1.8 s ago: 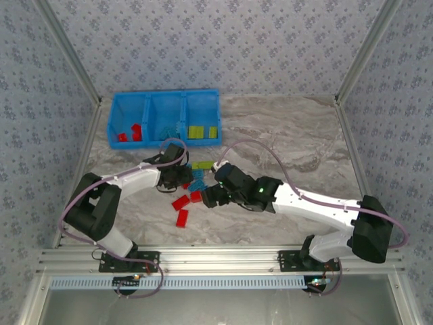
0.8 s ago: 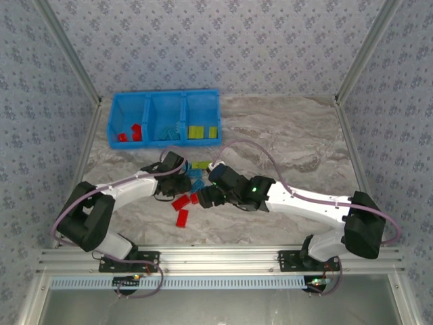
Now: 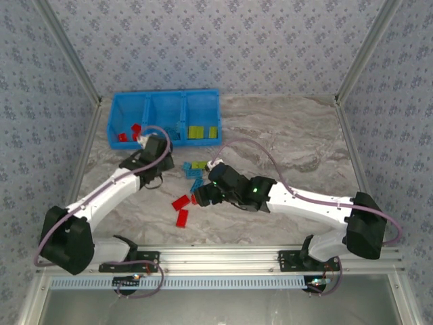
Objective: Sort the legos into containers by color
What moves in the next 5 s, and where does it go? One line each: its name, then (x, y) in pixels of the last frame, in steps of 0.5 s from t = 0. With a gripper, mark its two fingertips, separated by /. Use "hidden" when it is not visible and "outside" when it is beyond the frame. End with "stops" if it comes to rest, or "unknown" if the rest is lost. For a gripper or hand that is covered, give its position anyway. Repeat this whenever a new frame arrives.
small green lego brick: hidden hidden hidden hidden (231, 185) hidden hidden hidden hidden (197, 128) (197, 128)
robot's left gripper: (158, 161)/(166, 158) (120, 121)/(126, 116) (119, 127)/(130, 118) (169, 141)/(184, 142) (166, 177)/(186, 192) (167, 179)/(186, 196) (157, 175)/(179, 190) (153, 174)/(176, 187) (157, 172)/(181, 178) (171, 178)/(195, 175) (182, 177)/(202, 174)
robot's right gripper: (198, 192)/(218, 184) (202, 188)/(223, 179) (215, 184)/(237, 178) (235, 173)/(257, 176) (226, 179)/(242, 182) (229, 181)/(236, 183) (198, 131)/(206, 130) (192, 116)/(205, 113) (201, 133)/(218, 126) (218, 187)/(241, 176) (222, 186)/(246, 177)

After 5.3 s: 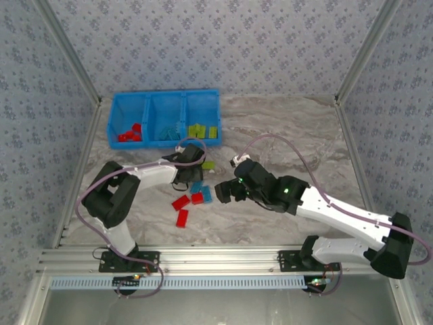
robot's left gripper: (184, 175)/(197, 174) (175, 159)/(189, 157) (154, 125)/(168, 120) (156, 128)/(176, 120) (159, 160)/(181, 170) (161, 176)/(181, 193) (159, 177)/(180, 193) (159, 178)/(180, 193) (158, 177)/(179, 192) (156, 177)/(177, 191) (151, 175)/(174, 184)
robot's right gripper: (220, 187)/(244, 179) (211, 187)/(235, 180) (212, 189)/(236, 182) (213, 188)/(238, 181) (210, 181)/(234, 175) (205, 176)/(219, 162) (203, 174)/(212, 164) (214, 181)/(218, 177) (207, 149)/(214, 146) (198, 119)/(209, 116) (196, 122)/(209, 117)

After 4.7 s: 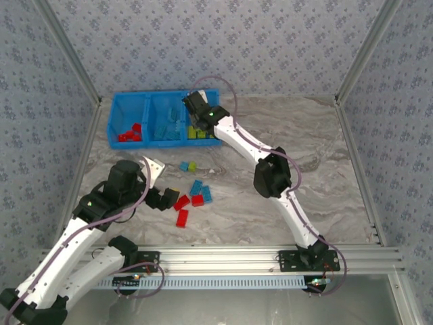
long blue lego brick: (196, 188) (196, 188) (196, 188) (194, 187) (189, 181) (185, 177) hidden (162, 134) stops
robot's left gripper: (156, 177)/(177, 190) (146, 175)/(171, 176) (173, 182)/(196, 181) (184, 182)/(203, 183) (190, 181)/(199, 182) (175, 159)/(182, 158) (154, 117)/(165, 114) (161, 126)/(175, 124) (155, 174)/(171, 179) (151, 184)/(174, 193) (148, 184)/(172, 191)
robot's right gripper: (198, 118)/(210, 114) (197, 136)/(213, 129) (222, 201)/(239, 192) (222, 199)/(239, 191) (218, 199)/(236, 191) (213, 196)/(231, 187) (215, 194)/(233, 185) (211, 191)/(230, 183) (190, 175)/(205, 163) (188, 170)/(198, 160) (196, 172)/(200, 168)

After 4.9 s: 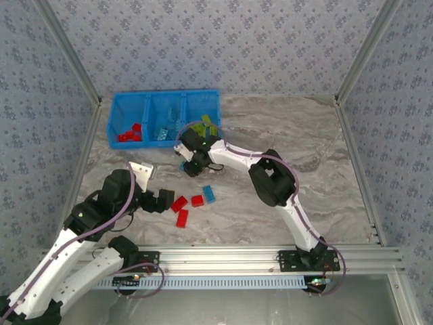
small blue lego brick: (184, 166) (184, 166) (184, 166) (184, 166) (184, 166) (184, 166) hidden hidden hidden (175, 133) (175, 133)
robot's left gripper: (148, 184)/(172, 191) (145, 183)/(169, 189) (146, 184)/(169, 190) (145, 184)/(169, 189) (166, 172)/(188, 176) (170, 164)/(191, 167) (182, 164)/(191, 166) (182, 166)/(187, 167) (157, 121)/(163, 120) (159, 127)/(172, 125) (177, 192)/(193, 196)
robot's right gripper: (191, 171)/(195, 167) (197, 142)/(203, 138) (197, 119)/(206, 114) (195, 128)/(207, 121) (197, 203)/(210, 191) (192, 209)/(206, 197) (192, 209)/(208, 197) (192, 207)/(209, 194) (201, 195)/(226, 181) (207, 192)/(233, 180) (217, 184)/(242, 177)

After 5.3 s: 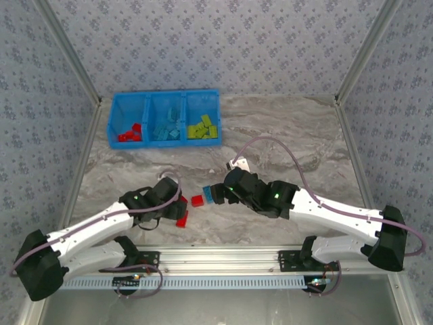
long red lego brick: (179, 204) hidden hidden hidden hidden (125, 123) hidden (128, 130) stops
robot's left gripper: (165, 204)/(181, 208) (168, 201)/(186, 203) (169, 202)/(180, 203) (164, 188)/(170, 187) (126, 142)/(132, 139) (115, 116)/(126, 110) (149, 128)/(161, 124) (164, 183)/(182, 189) (158, 189)/(181, 201) (157, 189)/(180, 200) (142, 182)/(168, 189)
robot's right gripper: (216, 187)/(242, 180) (216, 187)/(241, 181) (210, 191)/(234, 184) (191, 201)/(213, 189) (194, 194)/(217, 183) (201, 195)/(224, 184) (205, 188)/(229, 180) (208, 191)/(226, 188) (206, 196)/(218, 194) (206, 193)/(211, 192) (199, 159)/(204, 158)

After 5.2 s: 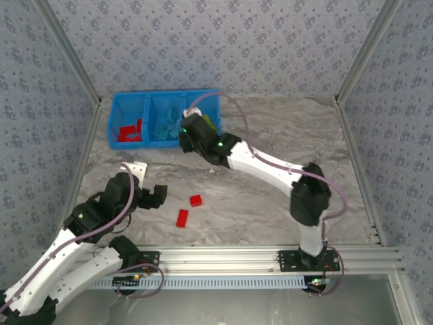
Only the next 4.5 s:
robot's left gripper: (136, 180)/(163, 185) (131, 179)/(159, 183) (130, 179)/(157, 182) (149, 185)/(174, 186) (177, 199)/(199, 198) (188, 198)/(204, 195) (189, 201)/(198, 199) (150, 161)/(159, 156) (121, 117)/(128, 110) (123, 113)/(133, 105)
robot's right gripper: (185, 136)/(190, 135) (171, 119)/(177, 117) (165, 115)/(176, 110) (197, 146)/(211, 139) (224, 195)/(243, 188) (224, 195)/(245, 188) (221, 197)/(242, 190) (221, 188)/(243, 182) (227, 179)/(251, 175) (239, 173)/(264, 170)

